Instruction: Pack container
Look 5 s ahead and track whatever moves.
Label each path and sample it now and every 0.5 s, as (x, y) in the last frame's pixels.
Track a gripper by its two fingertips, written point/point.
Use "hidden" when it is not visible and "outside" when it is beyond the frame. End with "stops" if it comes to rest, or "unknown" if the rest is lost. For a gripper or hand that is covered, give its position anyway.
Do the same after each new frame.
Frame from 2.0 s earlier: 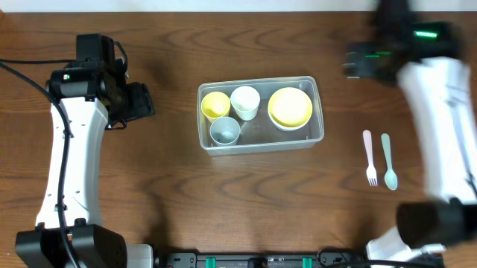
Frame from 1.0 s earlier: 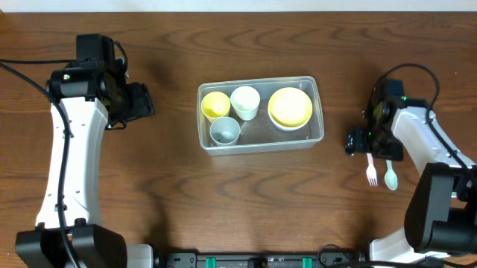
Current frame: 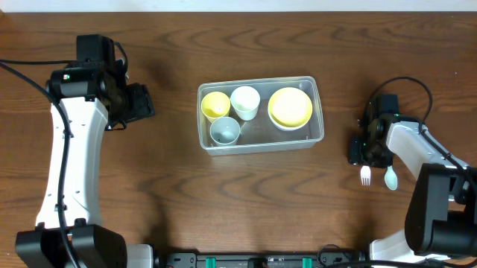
pale pink plastic fork: (365, 158) (362, 157) (360, 157) (352, 124) (323, 79) (279, 123) (269, 132) (268, 139) stops
robot's right gripper: (352, 160)/(368, 162) (356, 161)/(364, 162) (359, 161)/(362, 161) (363, 149)/(365, 149) (308, 83)/(310, 81) (275, 126)/(275, 123) (271, 136)/(274, 124) (271, 121)/(279, 107) (404, 105)/(450, 119) (380, 157)/(415, 172) (372, 162)/(404, 175)

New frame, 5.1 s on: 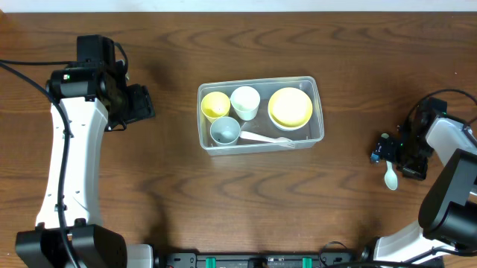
mint green plastic spoon: (389, 162) (390, 162) (391, 162) (389, 144) (350, 108) (289, 108) (277, 127) stops
robot's left gripper: (122, 119)/(149, 111) (122, 119)/(149, 111) (122, 119)/(149, 111) (122, 119)/(149, 111) (122, 119)/(149, 111) (122, 119)/(149, 111) (122, 119)/(149, 111) (121, 120)/(151, 110) (150, 93)/(189, 97) (148, 92)/(188, 97) (124, 95)/(171, 99)
robot's right gripper: (373, 162)/(404, 175) (382, 165)/(397, 171) (388, 166)/(391, 167) (384, 162)/(387, 163) (348, 83)/(351, 82) (283, 116)/(283, 113) (278, 131)/(280, 124) (273, 122)/(276, 114) (328, 51)/(370, 38) (350, 57)/(393, 53) (368, 79)/(414, 83)

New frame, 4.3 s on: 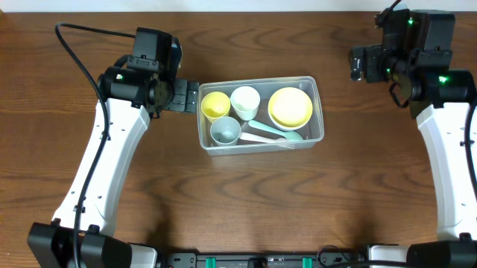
robot's left gripper: (151, 92)/(190, 97) (138, 91)/(180, 95) (120, 140)/(166, 141) (114, 170)/(160, 170) stops
robot's right gripper: (350, 55)/(393, 48) (359, 65)/(404, 67) (360, 133)/(404, 141) (366, 159)/(409, 169) (361, 178)/(403, 188) (365, 187)/(407, 198) (377, 148)/(421, 155) (367, 138)/(408, 142) (353, 146)/(392, 151) stops

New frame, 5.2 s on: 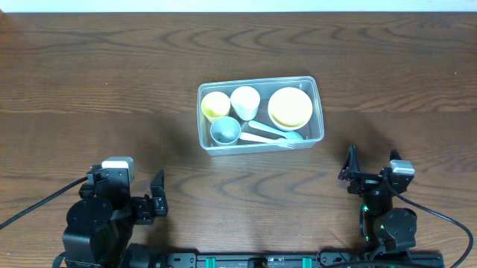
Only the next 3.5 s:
robot's left gripper: (115, 172)/(161, 172) (115, 172)/(161, 172) (108, 170)/(150, 163) (115, 152)/(154, 146) (119, 155)/(158, 149) stops

